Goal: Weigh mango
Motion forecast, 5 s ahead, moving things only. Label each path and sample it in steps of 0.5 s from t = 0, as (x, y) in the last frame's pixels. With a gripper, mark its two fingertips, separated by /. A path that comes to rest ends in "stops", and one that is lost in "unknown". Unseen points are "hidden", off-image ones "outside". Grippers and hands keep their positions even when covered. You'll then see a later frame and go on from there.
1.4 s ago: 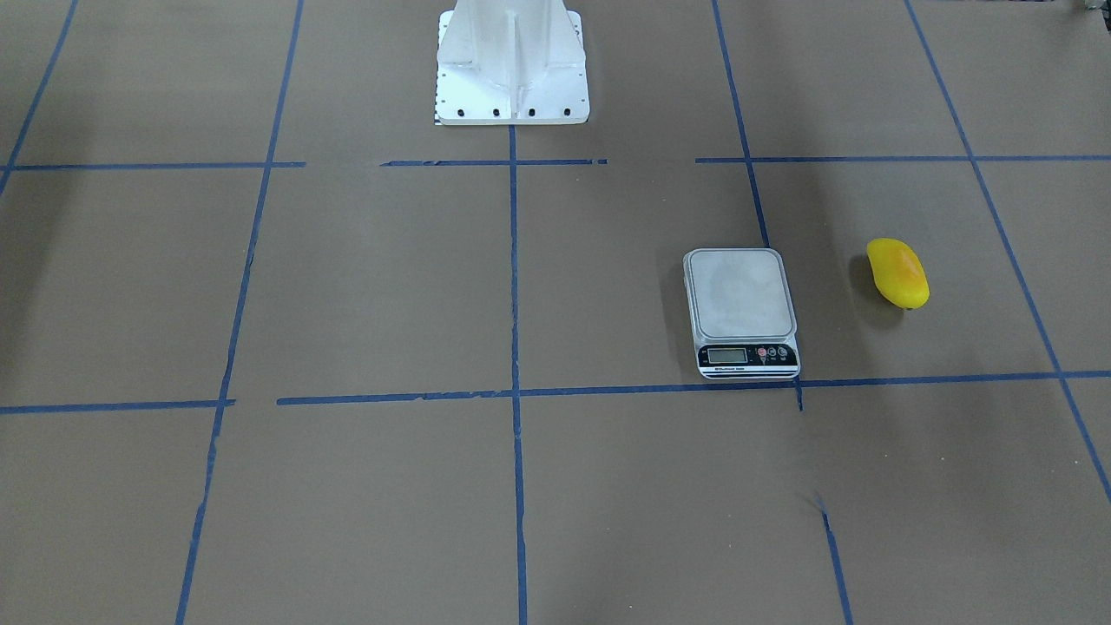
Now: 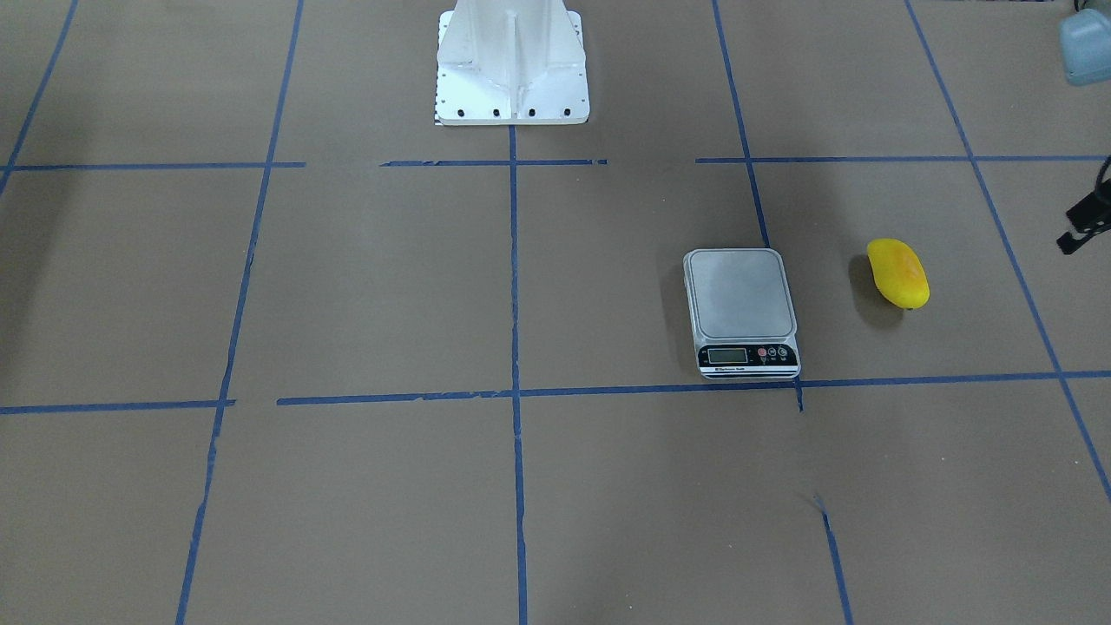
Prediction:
yellow mango: (897, 273) (897, 273) (897, 273) (897, 273) (897, 273) (902, 264) (892, 262) (871, 264) (822, 276) (790, 281) (759, 287)
robot's left gripper: outside/(1058, 250) (987, 271)/(927, 274) (954, 285)/(898, 287) (937, 279)/(881, 280) (929, 277)/(875, 277) (918, 275)/(877, 276) (924, 243)/(886, 240) (895, 261)/(852, 261) (803, 280)/(762, 280) (770, 288)/(731, 287) (784, 291)/(727, 289)

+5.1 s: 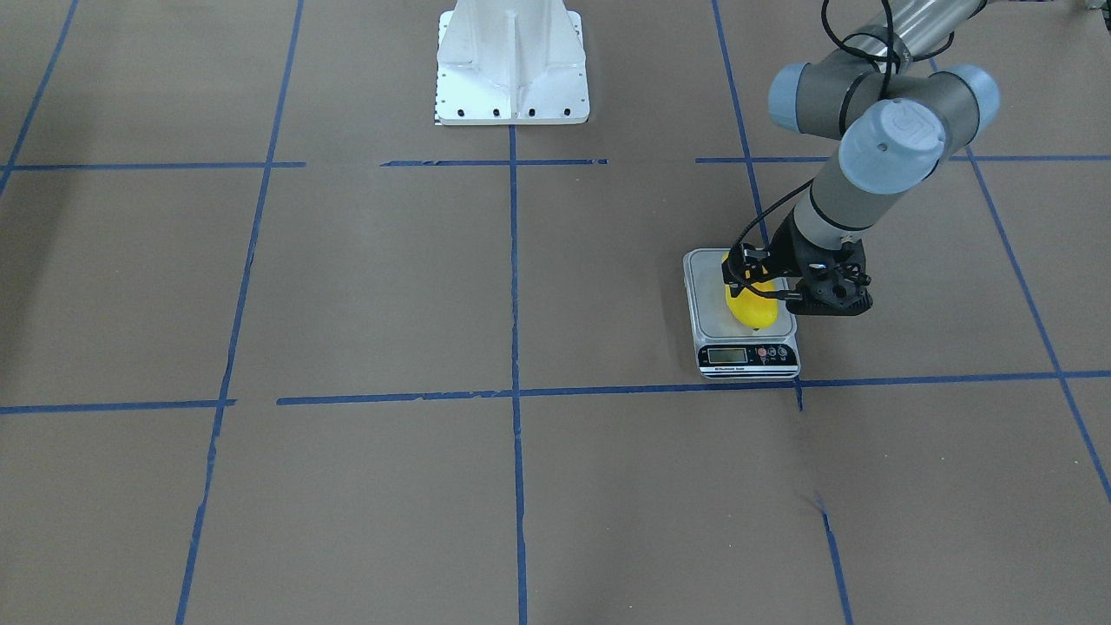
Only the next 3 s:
robot's left gripper: (796, 294)/(735, 292) (900, 301)/(831, 299) outside/(1046, 287) outside outside outside outside

